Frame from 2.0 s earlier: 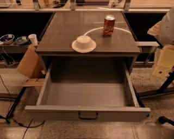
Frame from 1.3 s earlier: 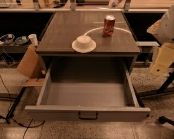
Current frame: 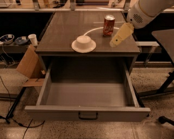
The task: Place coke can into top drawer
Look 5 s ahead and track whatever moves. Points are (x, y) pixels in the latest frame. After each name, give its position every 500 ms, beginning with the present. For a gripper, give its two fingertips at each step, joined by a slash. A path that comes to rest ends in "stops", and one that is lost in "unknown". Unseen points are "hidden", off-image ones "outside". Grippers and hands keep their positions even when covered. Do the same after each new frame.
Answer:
red coke can: (109, 26) (109, 26) (109, 26) (109, 26) (109, 26) (109, 26) (109, 26) (109, 26) (109, 26) (111, 25) (120, 23)
robot gripper with yellow fingers: (112, 45)/(128, 19) (108, 41)/(124, 16) (105, 39)/(123, 15) (101, 37)/(118, 15) (101, 34)/(115, 15) (100, 31)/(113, 14) (98, 29)/(111, 14) (97, 28)/(109, 14) (99, 27)/(108, 17) (104, 24)/(110, 18) (112, 21)/(117, 14)

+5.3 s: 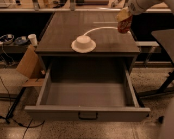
red coke can: (125, 21) (128, 26) (130, 32) (119, 46) (109, 56) (106, 59) (105, 62) (104, 69) (103, 74) (103, 78) (103, 82)
robot gripper with yellow fingers: (117, 20)/(123, 11) (119, 26)/(125, 16) (120, 31)/(126, 21) (110, 46)/(116, 37) (101, 56)/(107, 47) (98, 58)/(105, 50) (97, 61)/(104, 53) (96, 69)/(102, 61) (95, 74)/(101, 67) (95, 79)/(100, 72) (94, 83)/(100, 77)

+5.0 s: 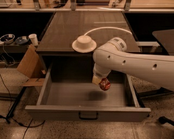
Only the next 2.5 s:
red coke can: (103, 82) (103, 84) (104, 86) (104, 87) (103, 88) (103, 88)
robot gripper with yellow fingers: (94, 83)/(100, 77) (95, 85)/(100, 79) (95, 87)/(100, 81) (95, 89)/(100, 82) (95, 91)/(99, 84) (95, 92)/(99, 84)

